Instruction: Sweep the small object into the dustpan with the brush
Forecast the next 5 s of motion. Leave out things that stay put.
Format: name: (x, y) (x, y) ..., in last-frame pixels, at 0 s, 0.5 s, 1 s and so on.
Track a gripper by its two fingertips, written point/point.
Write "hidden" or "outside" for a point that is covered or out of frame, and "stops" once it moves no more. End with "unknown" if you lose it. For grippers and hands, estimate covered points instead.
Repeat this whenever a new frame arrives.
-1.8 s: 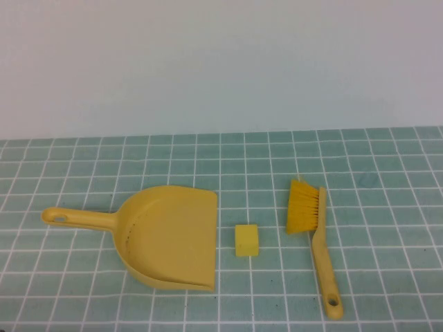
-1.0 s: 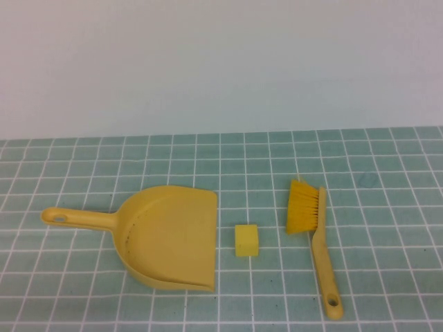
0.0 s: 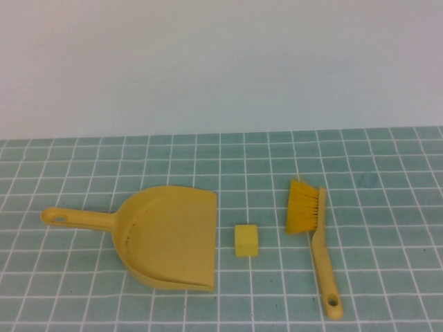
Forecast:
yellow hand brush: (316, 239) (316, 239) (316, 239) (316, 239) (316, 239) (313, 240) (279, 193) (221, 146) (163, 153) (137, 172) (124, 184)
robot's left gripper: outside (33, 269)/(33, 269) (41, 250)/(41, 250) (43, 249)/(43, 249) (41, 247)/(41, 247) (47, 244)/(47, 244) (75, 222)/(84, 215) (137, 216)/(148, 198) (150, 208)/(164, 193) (141, 188)/(156, 174) (140, 186)/(151, 174)
robot's right gripper: outside (375, 245)/(375, 245) (327, 269)/(335, 267) (315, 276)/(343, 268) (310, 289)/(337, 283) (321, 290)/(335, 286) (321, 250)/(334, 246) (246, 234)/(259, 224) (206, 235)/(220, 226) (184, 245)/(198, 236) (163, 269)/(177, 259)

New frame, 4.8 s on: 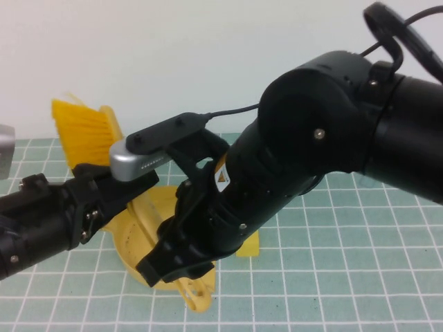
yellow hand brush: (121, 184) (127, 185) (134, 185) (140, 189) (143, 194) (147, 198) (150, 202) (162, 194) (257, 180) (331, 172) (322, 193)
robot's left gripper: (140, 188)/(154, 174) (141, 182)/(146, 176) (153, 187)/(158, 182) (157, 190)/(161, 183) (161, 192)/(164, 185) (167, 196)/(170, 189) (173, 201)/(175, 193) (172, 207)/(178, 184) (152, 177)/(159, 170) (68, 162)/(69, 162) (65, 184)/(85, 202)
robot's right gripper: (165, 269)/(179, 258) (160, 267)/(174, 256) (146, 259)/(174, 238) (222, 191)/(246, 180) (211, 270)/(222, 270) (195, 276)/(204, 275) (173, 295)/(180, 292) (171, 274)/(175, 272) (292, 197)/(299, 197) (361, 231)/(371, 227) (345, 257)/(355, 251)

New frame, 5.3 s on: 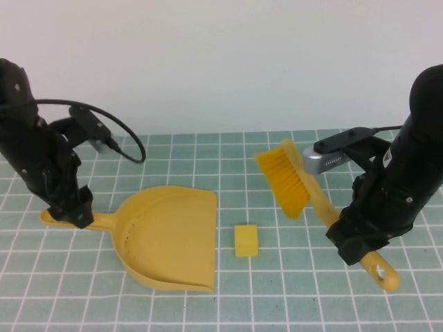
yellow dustpan: (158, 235) (158, 235) (159, 231) (180, 238) (196, 245) (199, 242) (199, 236) (199, 234) stops
yellow hand brush: (317, 205) (317, 209) (323, 216) (340, 228) (331, 246) (282, 241) (275, 223) (292, 219) (300, 224) (310, 232) (313, 235)
small yellow cube: (246, 240) (246, 240) (246, 240) (259, 244) (272, 247) (218, 234) (179, 225) stops
robot's left gripper: (69, 199)/(85, 219) (84, 198)/(93, 224) (86, 217)/(91, 239) (102, 230)/(104, 242) (129, 234)/(130, 246) (129, 234)/(130, 246) (130, 221)/(131, 238) (106, 200)/(108, 224) (82, 141)/(82, 141) (7, 56)/(8, 56) outside
robot's right gripper: (347, 256)/(357, 251) (345, 261)/(355, 256) (353, 261)/(363, 256) (354, 273)/(365, 268) (377, 291)/(388, 286) (273, 299)/(284, 294) (300, 274)/(311, 269) (316, 245)/(327, 243) (312, 267)/(323, 266) (307, 280)/(328, 278) (334, 230)/(358, 225)

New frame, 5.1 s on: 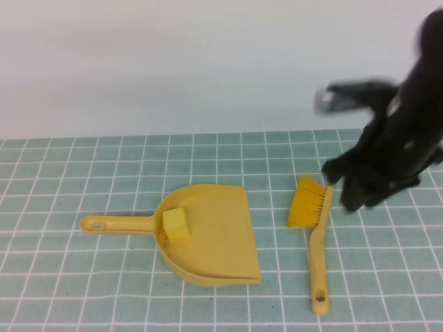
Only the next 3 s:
robot's right gripper: (346, 207)/(363, 203) outside outside outside outside outside outside

